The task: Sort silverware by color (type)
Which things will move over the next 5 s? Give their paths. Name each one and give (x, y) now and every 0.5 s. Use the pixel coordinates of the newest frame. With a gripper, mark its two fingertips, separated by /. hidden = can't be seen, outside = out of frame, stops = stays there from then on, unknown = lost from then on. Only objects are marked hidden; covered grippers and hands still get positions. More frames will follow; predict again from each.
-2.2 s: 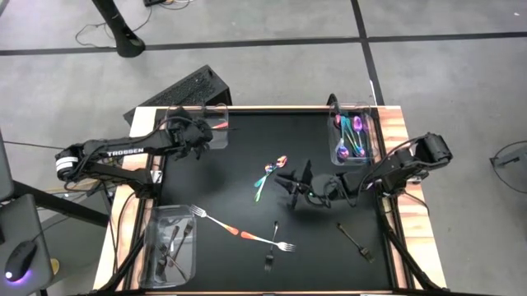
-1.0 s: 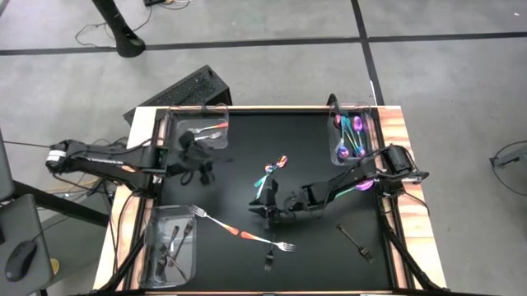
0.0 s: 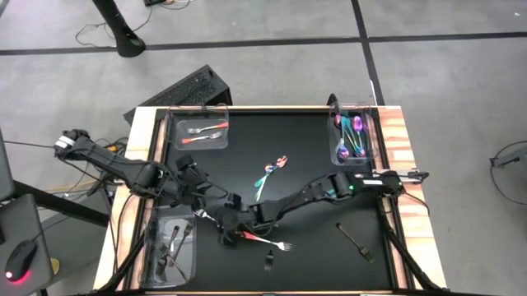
orange-handled fork: (215, 220) (225, 211) (241, 196) (248, 195) (254, 196) (258, 196) (258, 195) (258, 194) (257, 192) (255, 190) (248, 190)
robot's left gripper: (208, 176)/(211, 185) (206, 179)/(209, 188) (201, 181)/(205, 191) (218, 188)/(220, 198) (232, 180)/(235, 190) (240, 180)/(242, 190) (241, 179)/(243, 189) (242, 183)/(243, 193) (242, 180)/(243, 190) (241, 176)/(242, 179) (239, 174)/(239, 174)
robot's right gripper: (212, 224)/(215, 213) (221, 215)/(222, 214) (240, 193)/(240, 193) (254, 188)/(254, 187) (250, 195)/(250, 195) (251, 193)/(251, 192) (251, 192)/(251, 192) (251, 192)/(251, 191) (251, 191)/(251, 190) (251, 189)/(251, 188) (251, 196)/(252, 193)

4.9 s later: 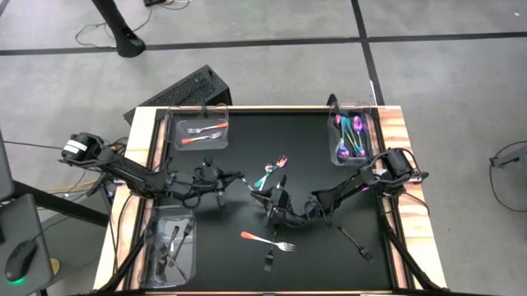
orange-handled fork: (250, 188) (221, 211) (184, 241) (178, 236) (188, 173) (194, 130) stops
robot's left gripper: (240, 174)/(240, 174) (225, 186)/(225, 186) (189, 213)/(189, 213) (180, 220)/(180, 220) (181, 145)/(181, 145) (174, 124)/(174, 124) (183, 118)/(186, 118) (187, 120)/(194, 122) (210, 129)/(216, 135) (227, 150)/(232, 158) (234, 151)/(239, 159)
robot's right gripper: (251, 194)/(252, 191) (256, 199)/(257, 196) (260, 192)/(261, 189) (262, 193)/(264, 190) (264, 181)/(266, 178) (266, 168)/(268, 165) (274, 174)/(275, 171) (277, 173)/(279, 171) (295, 179)/(296, 177) (334, 205)/(335, 203) (355, 238)/(361, 229)

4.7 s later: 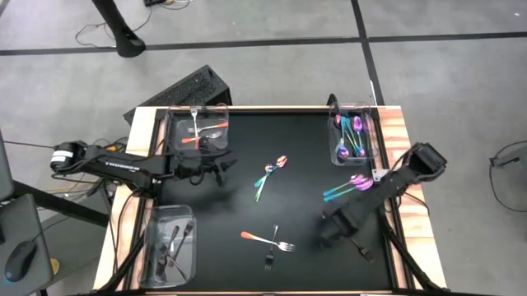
black fork: (356, 243) (355, 246) (354, 248) (353, 248) (353, 248) (352, 246) (348, 242) (349, 241) (340, 228) (311, 206) (289, 202)
robot's left gripper: (232, 151)/(237, 159) (234, 149)/(239, 158) (231, 145)/(237, 153) (229, 150)/(235, 158) (226, 148)/(232, 156) (224, 147)/(230, 155) (223, 148)/(230, 155) (225, 150)/(231, 157) (238, 161)/(242, 170) (254, 180)/(255, 190) (279, 190)/(279, 202)
robot's right gripper: (344, 222)/(347, 217) (359, 251)/(365, 241) (364, 251)/(371, 241) (352, 256)/(357, 246) (355, 257)/(359, 246) (353, 254)/(357, 247) (350, 248)/(355, 241) (359, 252)/(365, 244) (357, 246)/(358, 245) (313, 196)/(313, 195) (283, 206)/(284, 206)

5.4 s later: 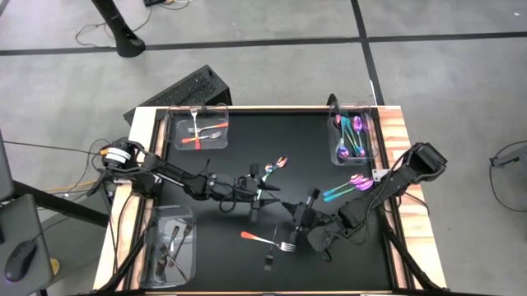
black fork: (286, 204) (265, 199) (215, 209) (185, 236) (186, 238) (188, 237) stops
robot's left gripper: (280, 190)/(280, 198) (275, 193)/(275, 193) (219, 201)/(219, 201) (179, 223)/(179, 224) (177, 240)/(178, 243) (171, 221)/(178, 229) (190, 158)/(197, 164) (192, 125)/(201, 128) (188, 122)/(196, 124) (193, 123)/(200, 125) (198, 117)/(199, 117)
robot's right gripper: (283, 205)/(283, 204) (282, 204)/(282, 202) (277, 181)/(281, 176) (273, 175)/(277, 170) (276, 176)/(279, 171) (279, 174)/(282, 169) (288, 162)/(292, 158) stops

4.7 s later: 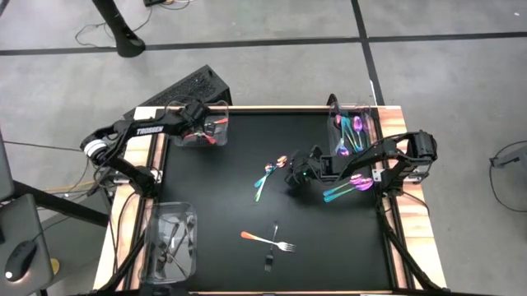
iridescent spoon with teal handle: (271, 171) (271, 171) (271, 171) (271, 171) (270, 172) (267, 173) (266, 173) (273, 170) (317, 145) (353, 127) (356, 136)
iridescent spoon with green handle: (263, 183) (263, 183) (263, 183) (263, 183) (263, 182) (262, 182) (262, 182) (259, 182) (253, 181) (249, 181) (249, 181)
robot's left gripper: (196, 122)/(198, 123) (203, 114)/(203, 114) (222, 128)/(224, 130) (233, 160)/(234, 162) (233, 165)/(235, 168) (231, 164)/(235, 171) (230, 163)/(235, 170) (230, 163)/(235, 170) (228, 163)/(233, 170) (228, 159)/(234, 165) (233, 162)/(239, 168)
robot's right gripper: (289, 163)/(292, 160) (288, 163)/(291, 159) (283, 170)/(285, 165) (284, 157)/(287, 153) (282, 166)/(288, 159) (280, 168)/(281, 167) (275, 163)/(279, 158) (271, 166)/(272, 165) (301, 140)/(301, 139) (352, 117)/(353, 116) (349, 128)/(359, 122)

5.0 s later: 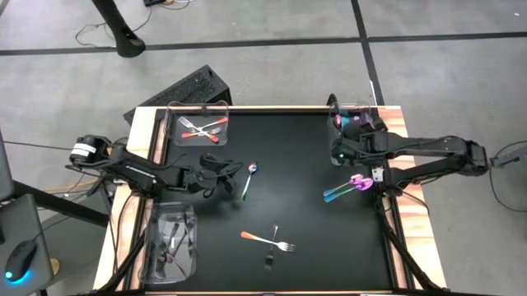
iridescent spoon with teal handle: (356, 136) (362, 143) stops
iridescent spoon with green handle: (249, 181) (249, 181) (249, 181) (249, 181) (248, 180) (254, 186) (259, 192) (259, 192) (314, 141) (326, 139) (338, 138)
robot's left gripper: (233, 162)/(239, 168) (235, 162)/(241, 168) (237, 163)/(242, 169) (249, 168)/(255, 175) (249, 171)/(250, 173) (262, 182)/(262, 182) (268, 190)/(268, 191) (267, 193)/(267, 194) (256, 170)/(259, 177) stops
robot's right gripper: (349, 128)/(359, 122) (329, 146)/(337, 137) (297, 164)/(302, 155) (301, 158)/(307, 149) (304, 162)/(309, 153) (289, 171)/(293, 162) (277, 192)/(278, 183) (273, 192)/(273, 191) (312, 151)/(312, 151) (349, 138)/(350, 137) (355, 139)/(367, 135)

